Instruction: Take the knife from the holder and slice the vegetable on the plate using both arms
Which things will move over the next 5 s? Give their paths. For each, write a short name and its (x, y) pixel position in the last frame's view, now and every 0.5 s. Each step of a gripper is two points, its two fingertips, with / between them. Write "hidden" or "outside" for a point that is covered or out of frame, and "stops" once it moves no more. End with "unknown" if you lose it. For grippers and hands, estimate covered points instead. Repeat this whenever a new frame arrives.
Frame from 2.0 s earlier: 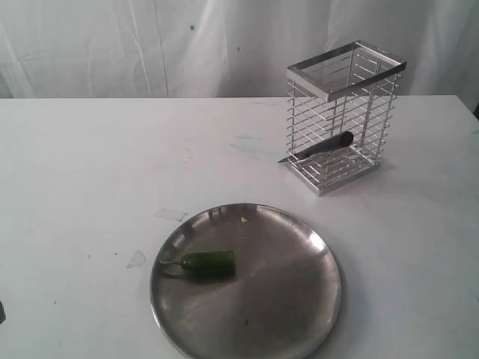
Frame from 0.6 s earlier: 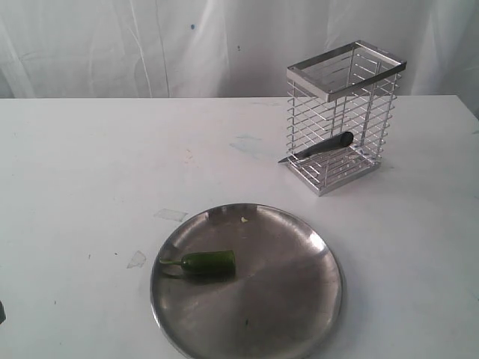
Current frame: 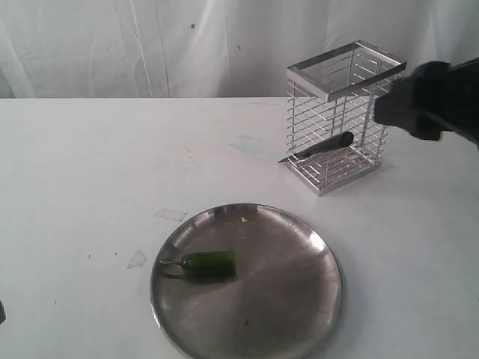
black knife: (318, 148) (318, 148) (318, 148) (318, 148) (318, 147) (320, 133) (332, 111) (348, 83) (299, 63) (225, 57) (216, 53)
robot's left gripper: (1, 306)/(3, 308) (1, 306)/(3, 308) (1, 306)/(3, 308) (1, 306)/(3, 308) (1, 306)/(3, 308) (1, 306)/(3, 308) (1, 306)/(3, 308) (1, 306)/(3, 308) outside (18, 301)/(20, 302) (160, 196)/(163, 197)
robot's right gripper: (372, 112)/(423, 119) (309, 129)/(349, 147) (309, 138)/(343, 153) (313, 142)/(336, 151) (318, 144)/(332, 148) (321, 122)/(334, 123) (338, 92)/(352, 91) (384, 36)/(401, 34) (377, 29)/(393, 27) outside outside

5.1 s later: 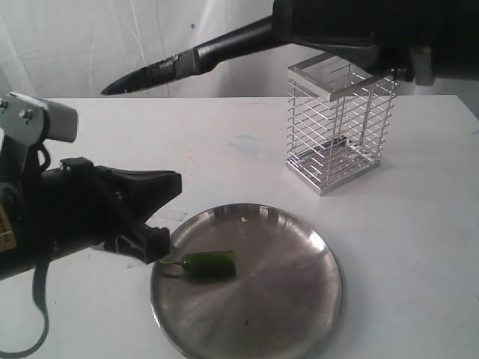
black knife: (217, 52) (236, 89) (254, 125) (231, 134) (217, 175) (236, 189) (288, 213) (300, 211) (304, 206) stops
robot's left gripper: (179, 181)/(181, 182) (185, 152)/(188, 154) (183, 169)/(186, 170) (190, 191)/(202, 197) (181, 177)/(194, 184) (180, 181)/(193, 188) (171, 223)/(200, 266) (192, 225)/(218, 272) (189, 239)/(205, 288) (195, 240)/(208, 292) (201, 252)/(215, 283)
robot's right gripper: (277, 8)/(290, 11) (267, 124)/(278, 121) (281, 123)/(294, 119) (249, 98)/(261, 95) (259, 199)/(270, 192) (258, 209)/(269, 205) (316, 248)/(329, 245) (332, 252)/(345, 249) (334, 246)/(347, 244) stops

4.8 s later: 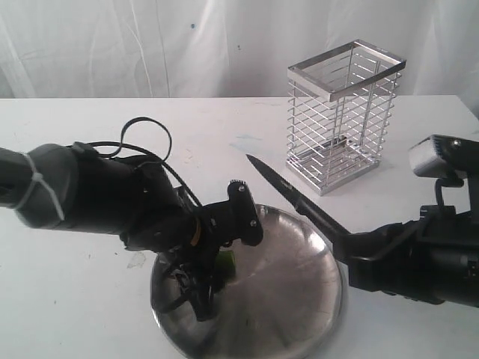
black knife: (305, 206) (305, 208) (313, 239) (299, 260) (288, 275) (287, 275) (287, 273) (288, 271) (287, 279) (287, 281) (287, 284)
green cucumber with stem: (206, 263) (207, 268) (234, 286) (234, 283) (234, 281) stops
small cucumber slice: (231, 262) (228, 260) hidden hidden (254, 266) stops
robot's left gripper: (201, 242)/(217, 286) (197, 255)/(211, 279) (228, 275)/(251, 291) (226, 263)/(258, 287) (218, 232)/(252, 258) (214, 232)/(249, 257) (217, 228)/(252, 253) (217, 228)/(252, 253) (217, 228)/(252, 253) (237, 217)/(258, 229) (250, 234)/(252, 235)
robot's right gripper: (333, 247)/(346, 245) (333, 247)/(347, 245) (359, 291)/(372, 286) (338, 303)/(350, 295) (327, 315)/(338, 305) (324, 316)/(336, 306) (324, 320)/(336, 311) (324, 312)/(336, 303) (325, 323)/(337, 313) (325, 327)/(337, 318) (326, 334)/(338, 324)

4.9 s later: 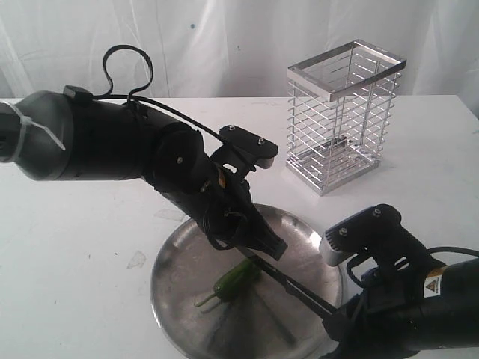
black knife: (287, 283) (287, 286) (287, 286) (287, 287) (286, 288) (285, 290) (285, 290) (285, 292) (285, 298) (285, 295) (281, 289)
round steel plate: (246, 283) (246, 283) (246, 283) (246, 283) (244, 285) (242, 287) (242, 287) (241, 288) stops
robot's left gripper: (249, 234)/(252, 235) (250, 234)/(252, 235) (249, 236)/(252, 237) (253, 241)/(255, 243) (261, 235)/(263, 236) (256, 247)/(259, 248) (246, 228)/(248, 230) (241, 220)/(243, 221) (238, 249)/(240, 250) (242, 221)/(244, 222) (234, 250)/(237, 252)
robot's right gripper: (326, 333)/(338, 323) (327, 344)/(338, 334) (326, 343)/(337, 333) (326, 342)/(337, 332) (325, 342)/(337, 332) (326, 350)/(338, 340) (326, 351)/(337, 341) (326, 351)/(337, 341) (327, 353)/(338, 344) (326, 352)/(338, 342) (325, 357)/(337, 348)

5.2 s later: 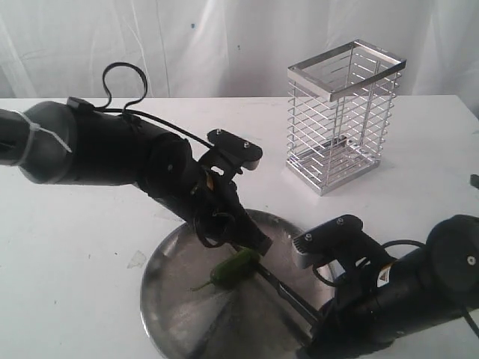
black knife: (278, 285) (273, 281) (269, 277) (267, 275) (267, 275) (267, 275) (266, 269) (265, 252) (253, 254) (251, 261) (251, 260)
green cucumber with stem: (233, 267) (228, 263) (223, 258) (222, 257) (222, 257) (220, 255) (208, 245) (203, 241) (207, 243) stops
small cucumber slice: (253, 257) hidden hidden hidden (242, 245) hidden (242, 242) stops
robot's left gripper: (239, 231)/(241, 232) (238, 227)/(240, 229) (250, 238)/(252, 239) (253, 244)/(255, 245) (260, 245)/(262, 245) (256, 254)/(258, 255) (228, 231)/(230, 232) (198, 225)/(219, 240) (191, 230)/(216, 248) (190, 235)/(215, 253) (190, 235)/(215, 252)
robot's right gripper: (313, 341)/(325, 332) (301, 326)/(312, 317) (299, 330)/(310, 321) (299, 329)/(310, 320) (299, 328)/(310, 320) (299, 328)/(310, 320) (298, 326)/(309, 318) (295, 309)/(306, 301) (285, 308)/(297, 300) (282, 318)/(294, 309) (282, 316)/(294, 308)

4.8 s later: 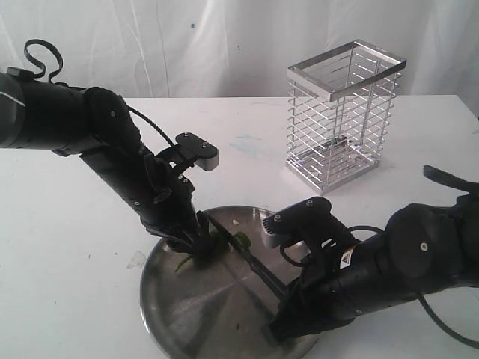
black knife: (251, 260) (251, 260) (253, 263) (254, 264) (254, 264) (254, 266) (254, 270) (254, 274) (251, 272) (246, 269) (249, 272)
robot's left gripper: (190, 235)/(215, 253) (190, 235)/(215, 252) (189, 237)/(214, 254) (198, 208)/(215, 217) (207, 203)/(226, 208) (215, 203)/(228, 205) (218, 224)/(231, 226) (220, 179)/(234, 182) (225, 224)/(237, 228) (228, 240)/(240, 245) (231, 258)/(243, 264)
robot's right gripper: (282, 316)/(293, 308) (282, 316)/(293, 308) (283, 324)/(295, 316) (283, 324)/(295, 316) (283, 324)/(295, 316) (284, 324)/(295, 316) (284, 328)/(296, 320) (285, 329)/(296, 321) (278, 324)/(290, 316) (277, 321)/(288, 313) (278, 328)/(290, 320)

